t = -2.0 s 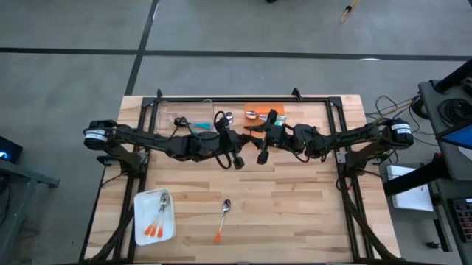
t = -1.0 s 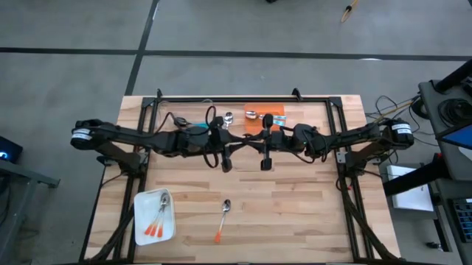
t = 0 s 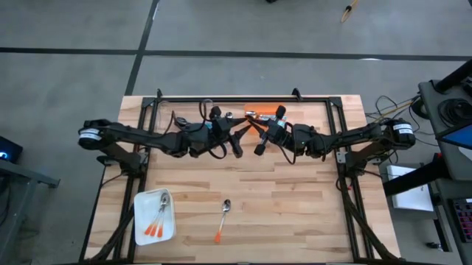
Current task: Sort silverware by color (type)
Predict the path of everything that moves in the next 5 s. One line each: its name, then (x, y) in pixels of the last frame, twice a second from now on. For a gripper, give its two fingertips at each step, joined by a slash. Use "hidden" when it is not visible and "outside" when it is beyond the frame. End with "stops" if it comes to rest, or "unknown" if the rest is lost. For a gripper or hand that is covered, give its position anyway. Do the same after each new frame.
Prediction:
spoon with solid blue handle: (257, 124) (256, 124) (255, 124) (255, 127) (253, 132) (252, 134) (249, 133) (248, 130) (247, 128) (243, 125) (224, 115)
robot's left gripper: (247, 118)/(251, 124) (251, 117)/(254, 122) (252, 116)/(255, 121) (252, 116)/(255, 121) (248, 123)/(251, 129) (249, 128)/(250, 132) (247, 124)/(247, 125) (242, 117)/(242, 117) (242, 116)/(242, 116) (233, 114)/(235, 117) (204, 108)/(208, 114)
robot's right gripper: (248, 120)/(248, 120) (248, 120)/(248, 120) (248, 121)/(248, 121) (247, 124)/(247, 124) (245, 134)/(245, 134) (245, 135)/(245, 135) (244, 134)/(245, 131) (245, 129)/(246, 124) (244, 127)/(244, 127) (243, 127)/(243, 127) (225, 118)/(225, 118)

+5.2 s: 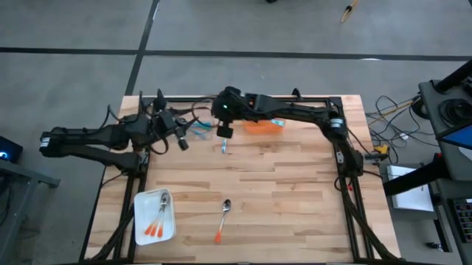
spoon with solid blue handle: (212, 110) (210, 114) (216, 127) (216, 130) (213, 129) (208, 127) (200, 125) (192, 120) stops
robot's left gripper: (195, 109)/(198, 116) (193, 119)/(196, 126) (206, 128)/(208, 136) (207, 127)/(209, 135) (209, 126)/(209, 126) (209, 132)/(209, 132) (201, 125)/(201, 125) (176, 114)/(176, 114) (176, 119)/(176, 119) stops
robot's right gripper: (218, 113)/(218, 113) (215, 114)/(215, 114) (227, 129)/(227, 129) (225, 133)/(225, 133) (224, 132)/(224, 132) (220, 134)/(220, 129) (221, 127)/(222, 119) (242, 128)/(243, 120) (243, 145)/(243, 137) (244, 151)/(244, 142) (250, 156)/(250, 148)

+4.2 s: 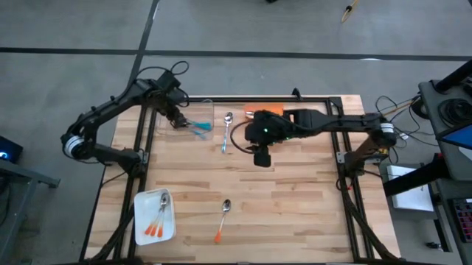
spoon with solid blue handle: (193, 123) (193, 123) (193, 123) (192, 123) (192, 123) (192, 124) (192, 128) (192, 132) (192, 132) (192, 132) hidden
robot's left gripper: (177, 116)/(177, 116) (177, 117)/(177, 117) (176, 118)/(176, 118) (177, 119)/(177, 119) (178, 118)/(178, 118) (178, 118)/(178, 118) (177, 118)/(179, 118) (177, 118)/(179, 118) (177, 118)/(179, 118) (192, 117)/(193, 118) (209, 140)/(210, 142)
robot's right gripper: (246, 148)/(246, 140) (245, 151)/(245, 143) (253, 157)/(252, 150) (253, 157)/(252, 149) (254, 158)/(253, 150) (254, 158)/(253, 150) (254, 158)/(253, 150) (254, 158)/(253, 150) (254, 158)/(253, 150) (250, 155)/(250, 147) (249, 156)/(251, 149)

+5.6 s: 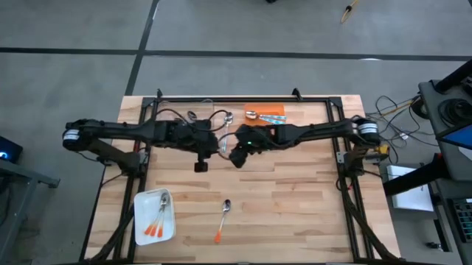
robot's left gripper: (219, 149)/(219, 151) (208, 140)/(208, 143) (199, 139)/(199, 142) (196, 138)/(196, 140) (196, 137)/(196, 140) (197, 137)/(197, 140) (198, 137)/(198, 140) (199, 138)/(199, 140) (199, 138)/(199, 140) (195, 137)/(195, 139) (193, 136)/(194, 139)
robot's right gripper: (232, 150)/(237, 145) (222, 148)/(228, 144) (218, 144)/(224, 140) (222, 139)/(227, 136) (226, 142)/(232, 140) (236, 149)/(241, 145) (236, 151)/(239, 148) (244, 153)/(244, 153) (257, 158)/(257, 158) (231, 143)/(232, 142) (233, 145)/(239, 140)

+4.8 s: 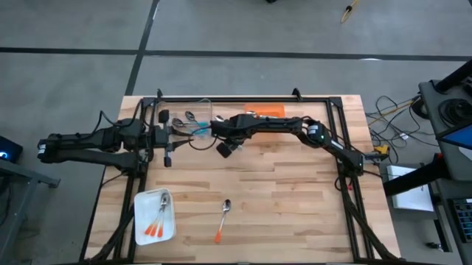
spoon with blue-and-white patterned handle: (229, 132) (229, 132) (232, 135) (242, 150) (248, 160) (248, 160) (247, 160) (248, 160) (249, 156) (252, 138) (257, 118)
robot's right gripper: (233, 142)/(237, 139) (236, 146)/(241, 142) (239, 147)/(241, 146) (259, 163)/(261, 160) (261, 174)/(263, 171) (257, 167)/(262, 161) (246, 166)/(250, 160) (247, 165)/(248, 164) (255, 160)/(255, 160) (253, 140)/(253, 140) (260, 119)/(260, 119)

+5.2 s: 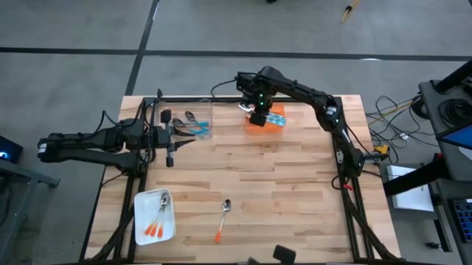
spoon with blue-and-white patterned handle: (260, 113) (265, 115) (272, 115) (271, 115) (269, 116) (267, 117) (265, 117) hidden (265, 117) stops
robot's left gripper: (195, 136)/(195, 139) (195, 136)/(196, 139) (196, 136)/(196, 139) (196, 136)/(196, 139) (196, 136)/(196, 139) (196, 136)/(196, 139) (196, 136)/(196, 139) (199, 145)/(199, 147) (204, 164)/(205, 166) (216, 199)/(217, 200) (222, 216)/(223, 218)
robot's right gripper: (263, 114)/(263, 113) (269, 115)/(269, 115) (277, 116)/(277, 115) (276, 115)/(276, 114) (272, 118)/(272, 117) (271, 119)/(272, 119) (270, 119)/(272, 115) (252, 118)/(254, 114) (244, 144)/(245, 140) (249, 152)/(250, 148) (251, 156)/(252, 152)

